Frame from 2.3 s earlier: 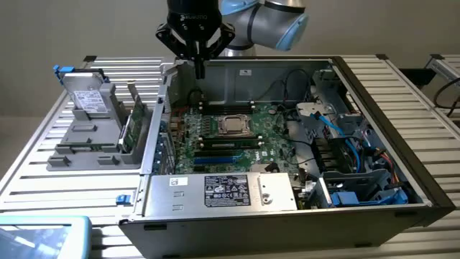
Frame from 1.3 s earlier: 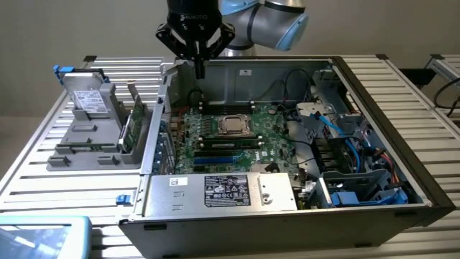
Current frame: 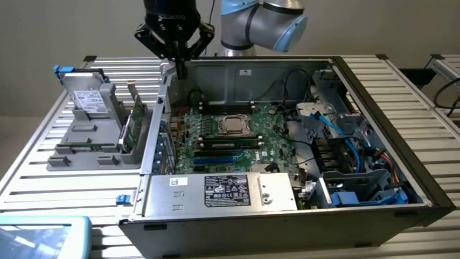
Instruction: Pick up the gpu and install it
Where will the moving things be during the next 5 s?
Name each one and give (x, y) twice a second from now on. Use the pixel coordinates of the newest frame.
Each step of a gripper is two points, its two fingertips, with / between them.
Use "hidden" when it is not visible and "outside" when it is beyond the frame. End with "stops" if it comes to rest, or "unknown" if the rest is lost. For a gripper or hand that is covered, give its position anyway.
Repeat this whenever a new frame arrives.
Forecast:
gripper: (184, 75)/(183, 75) (172, 75)/(171, 75) (160, 76)/(159, 76) (148, 78)/(147, 78) (137, 82)/(136, 82) (126, 86)/(125, 86) (120, 89)/(119, 89) (116, 90)/(115, 90) stops

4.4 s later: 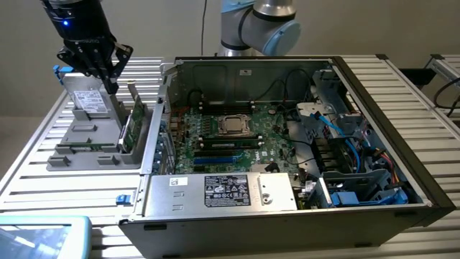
gripper: (113, 90)/(112, 90) (113, 89)/(112, 89) (113, 89)/(112, 89) (113, 89)/(112, 89) (116, 90)/(109, 89) (120, 89)/(104, 89) (115, 91)/(99, 91) (117, 92)/(100, 92) (117, 95)/(101, 95) (119, 98)/(103, 99) (120, 102)/(104, 102)

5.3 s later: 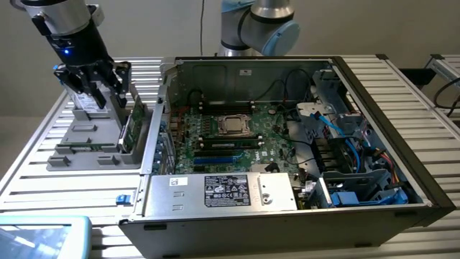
gripper: (122, 103)/(103, 104) (124, 107)/(105, 107) (126, 108)/(108, 109) (128, 110)/(109, 110) (129, 114)/(110, 114) (130, 116)/(111, 117) (131, 118)/(113, 119) (133, 120)/(115, 121) (134, 121)/(116, 122) stops

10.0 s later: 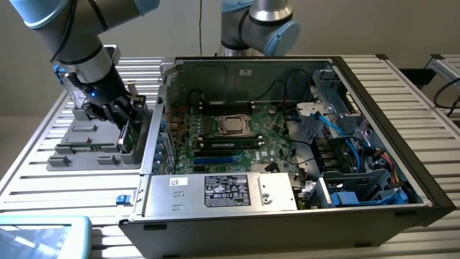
green graphics card: (132, 124) (132, 124) (131, 123) (130, 122) (129, 122) (127, 119) (124, 114) (121, 108) (117, 101) (115, 94) (114, 86)
gripper: (138, 126)/(122, 127) (134, 127)/(126, 127) (134, 127)/(126, 127) (134, 127)/(126, 127) (133, 124)/(125, 124) (132, 121)/(124, 121) (129, 114)/(121, 115) (126, 107)/(118, 108) (123, 100)/(114, 101) (120, 93)/(111, 94) (118, 85)/(109, 86)

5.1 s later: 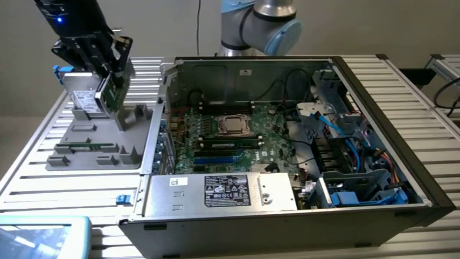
green graphics card: (114, 85) (120, 79) (127, 73) (134, 69) (144, 69) (155, 70) (163, 71) (172, 72) (184, 73) (195, 74) (205, 75)
gripper: (119, 84)/(109, 84) (123, 75)/(113, 75) (130, 68)/(120, 68) (140, 64)/(129, 64) (151, 64)/(141, 64) (162, 65)/(151, 64) (170, 65)/(159, 65) (179, 66)/(168, 66) (189, 67)/(179, 67) (200, 69)/(190, 68) (213, 69)/(202, 69)

